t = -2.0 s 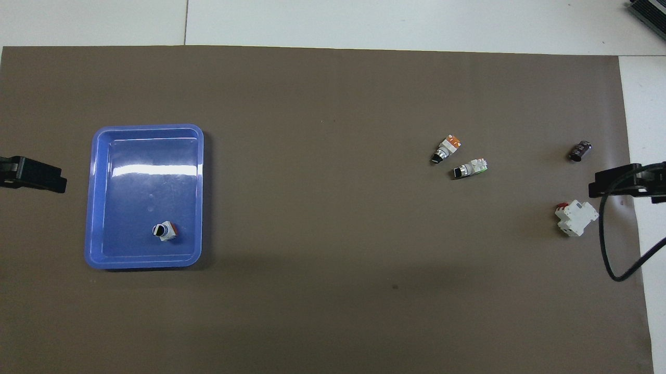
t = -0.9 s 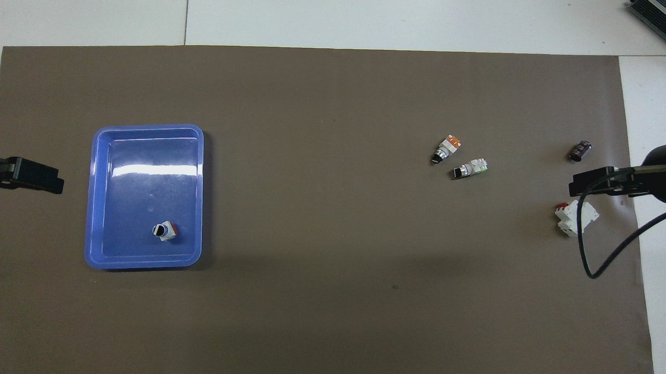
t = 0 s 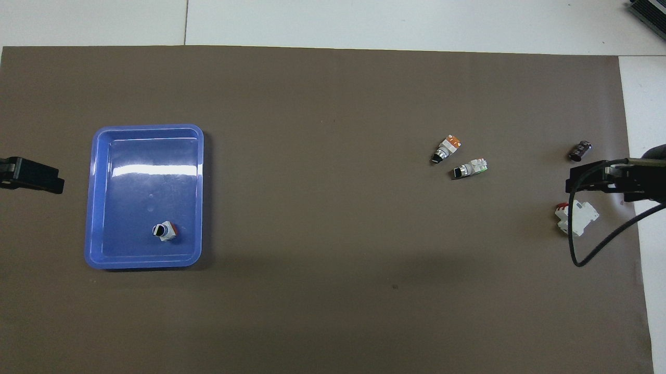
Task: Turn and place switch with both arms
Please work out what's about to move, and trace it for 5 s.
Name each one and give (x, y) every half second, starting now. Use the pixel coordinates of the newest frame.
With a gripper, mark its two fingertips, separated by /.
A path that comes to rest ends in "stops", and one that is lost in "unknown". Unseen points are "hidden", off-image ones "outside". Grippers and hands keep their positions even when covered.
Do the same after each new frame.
white switch with black knob: (470, 168) (470, 168) (470, 168) (470, 168) (470, 168) (470, 168) (464, 170) (436, 164) (354, 167) (279, 177) (271, 178)
left gripper: (56, 185)/(62, 187) (61, 175)/(68, 178) (65, 167)/(71, 170) (70, 164)/(76, 168) (72, 165)/(78, 168) (77, 169)/(83, 172) (82, 169)/(88, 172) (100, 173)/(107, 176) (149, 188)/(158, 190) (216, 206)/(222, 207) (236, 203)/(242, 204)
right gripper: (566, 187)/(625, 197) (564, 180)/(620, 199) (505, 149)/(536, 184) (480, 149)/(497, 181) (467, 154)/(479, 187) (466, 159)/(474, 184) (459, 164)/(462, 177) (427, 156)/(429, 174) (345, 157)/(347, 179) (274, 166)/(271, 189) (264, 166)/(262, 190)

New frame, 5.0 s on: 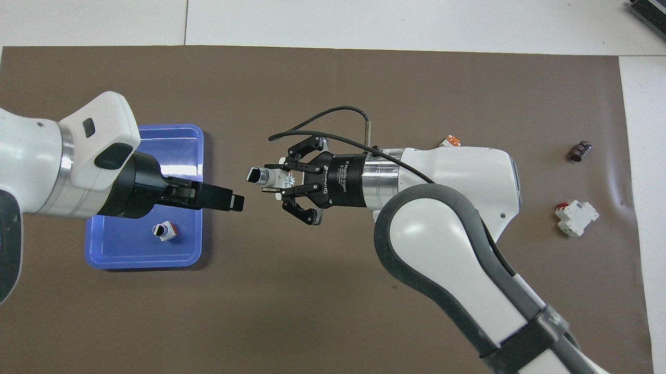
left gripper: (236, 203)/(242, 204) (247, 200)/(253, 198) (243, 185)/(258, 181) (233, 181)/(257, 176) (237, 183)/(258, 178) (242, 184)/(259, 179) (245, 183)/(259, 180) (246, 181)/(258, 179) (252, 178)/(258, 179) (258, 175)/(259, 178) (262, 171)/(262, 176)

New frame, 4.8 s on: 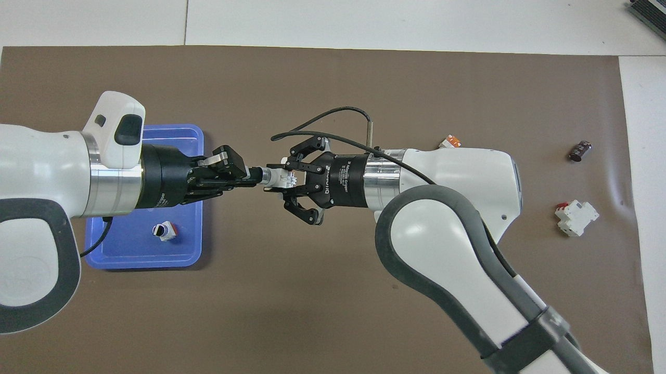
white switch with black knob: (273, 178) (280, 172) (284, 168) (284, 168) (290, 167) (271, 158) (241, 167) (208, 184) (160, 201) (153, 209) (152, 211)
left gripper: (259, 173)/(259, 178) (266, 167)/(266, 174) (272, 163)/(272, 170) (272, 163)/(272, 170) (282, 164)/(282, 171) (263, 154)/(263, 161) (233, 164)/(233, 171) (200, 180)/(200, 187) (154, 197)/(153, 204) (149, 204)/(146, 211) (157, 195)/(139, 208)
right gripper: (266, 166)/(264, 189) (272, 160)/(269, 184) (277, 157)/(274, 181) (277, 157)/(274, 181) (270, 152)/(264, 194) (279, 150)/(278, 210) (318, 148)/(326, 207) (371, 144)/(395, 191) (508, 156)/(558, 180) (570, 164)/(631, 185) (593, 168)/(657, 187)

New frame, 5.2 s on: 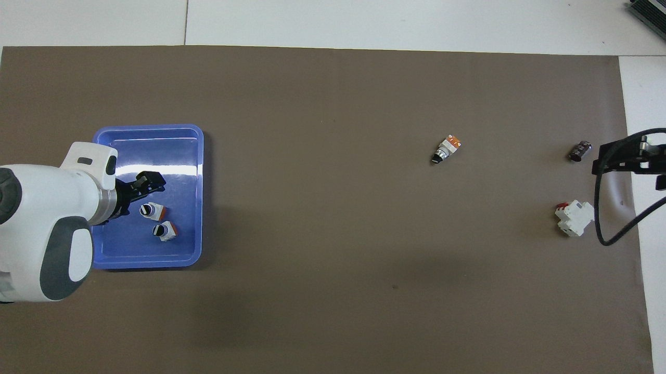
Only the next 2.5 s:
left gripper: (163, 185)/(133, 203) (122, 147)/(117, 150) (82, 136)/(86, 140) (72, 160)/(77, 164) (73, 177)/(78, 181) (77, 182)/(82, 186)

